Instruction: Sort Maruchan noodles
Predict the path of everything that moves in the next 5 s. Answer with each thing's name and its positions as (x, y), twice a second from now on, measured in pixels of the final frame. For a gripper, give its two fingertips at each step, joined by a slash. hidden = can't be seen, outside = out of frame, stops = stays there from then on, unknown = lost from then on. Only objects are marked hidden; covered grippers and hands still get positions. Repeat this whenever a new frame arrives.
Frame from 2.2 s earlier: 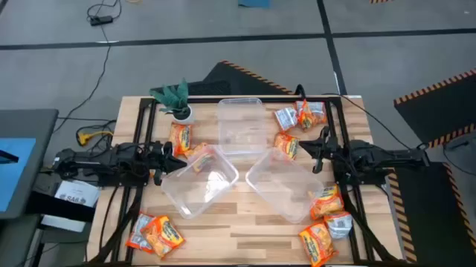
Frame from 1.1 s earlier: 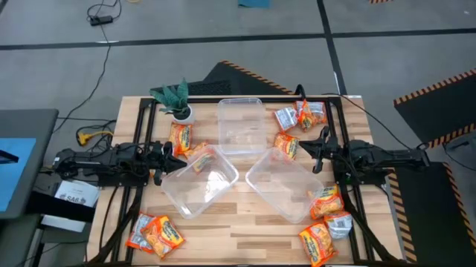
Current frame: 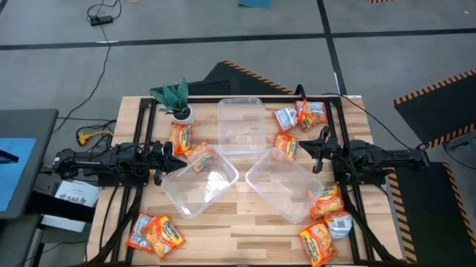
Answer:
orange Maruchan noodle packet: (306, 116) (306, 116) (306, 116) (306, 116) (306, 116) (306, 116) (306, 116) (306, 116) (306, 116) (304, 115) (299, 107)
robot's right gripper: (299, 144)/(299, 142) (299, 144)/(299, 142) (299, 144)/(299, 142) (299, 144)/(299, 142) (299, 144)/(299, 142) (300, 143)/(300, 141) (302, 116)/(303, 114) (305, 108)/(315, 110) (300, 107)/(310, 109) (302, 111)/(304, 112) (298, 96)/(299, 96)

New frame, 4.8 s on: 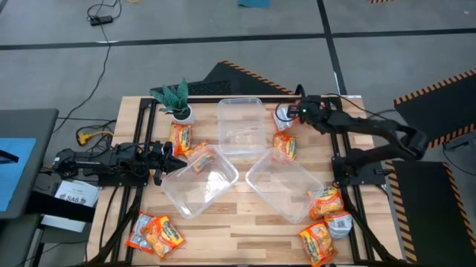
orange Maruchan noodle packet: (303, 113) (284, 108) (245, 120) (234, 129) stops
orange and white noodle packet: (284, 119) (284, 119) hidden hidden (284, 119) (284, 118) (282, 117) (277, 115) (267, 110) (255, 112) (247, 124)
robot's right gripper: (301, 106)/(301, 106) (274, 98)/(274, 98) (242, 114)/(243, 112) (251, 119)/(257, 113) (292, 123)/(301, 120) (297, 115)/(305, 116) (286, 119)/(294, 121) (289, 110)/(289, 110) (280, 98)/(280, 98) (249, 115)/(250, 114) (251, 117)/(254, 114)

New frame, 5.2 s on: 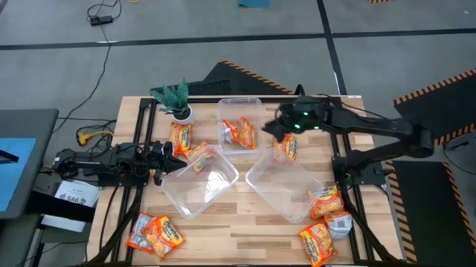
orange and white noodle packet: (338, 224) (338, 224) (338, 224) hidden hidden (330, 239) (299, 199) (269, 166) (253, 155) (237, 145) (237, 145)
robot's right gripper: (262, 130)/(265, 126) (316, 190)/(318, 187) (337, 224)/(343, 221) (335, 231)/(340, 225) (335, 228)/(338, 221) (338, 229)/(338, 229) (311, 218)/(311, 218) (265, 124)/(265, 124) (245, 123)/(246, 122) (258, 132)/(263, 122) (279, 136)/(284, 127)

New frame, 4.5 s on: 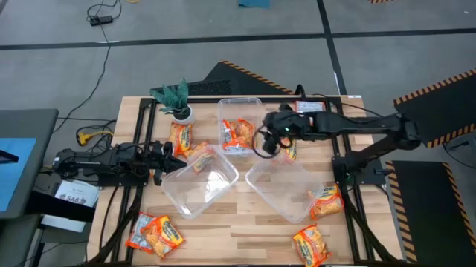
robot's left gripper: (187, 165)/(187, 165) (187, 165)/(187, 165) (186, 148)/(186, 148) (186, 147)/(186, 149) (175, 151)/(178, 155) (165, 149)/(171, 152) (167, 154)/(172, 157) (168, 155)/(169, 156) (172, 153)/(172, 153) (172, 151)/(172, 151) (170, 147)/(177, 152)
robot's right gripper: (258, 132)/(263, 122) (279, 136)/(284, 127) (276, 139)/(281, 130) (271, 138)/(276, 129) stops

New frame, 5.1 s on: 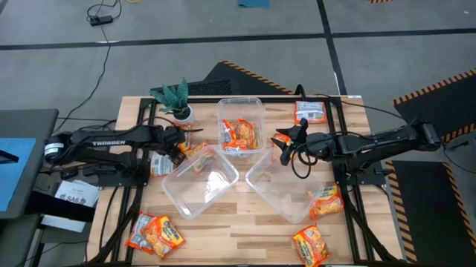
orange and white noodle packet: (162, 164) (162, 164) (161, 164) (159, 162) (155, 158) (177, 157) (206, 187) (215, 184) (217, 179) stops
robot's left gripper: (170, 147)/(177, 153) (168, 151)/(178, 159) (169, 154)/(175, 159) (172, 155)/(172, 155) (175, 147)/(175, 147) (200, 152)/(200, 152) (209, 187)/(209, 189) (204, 189)/(204, 198) (184, 227)/(182, 239) (184, 240)/(181, 250) (180, 236)/(177, 246)

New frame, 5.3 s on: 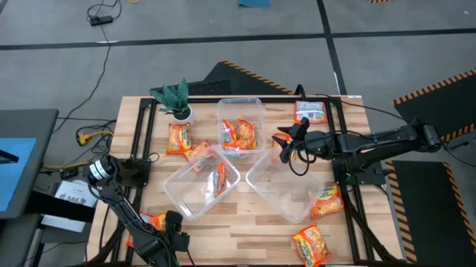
orange Maruchan noodle packet: (162, 232) (161, 231) (163, 232) (177, 237) (187, 194) (198, 191) (208, 188) stops
robot's left gripper: (179, 230)/(177, 239) (176, 225)/(175, 229) (180, 236)/(180, 236) (184, 238)/(184, 238) (194, 193)/(194, 193) (202, 186)/(202, 186) (203, 178)/(203, 185) (207, 167)/(207, 179) (200, 155)/(201, 166) stops
robot's right gripper: (272, 136)/(278, 128) (272, 136)/(278, 128) (272, 136)/(278, 128) (272, 136)/(278, 128) (272, 137)/(278, 128) (272, 137)/(278, 128) (272, 137)/(278, 128) (282, 124)/(290, 119) (303, 115)/(312, 115) stops

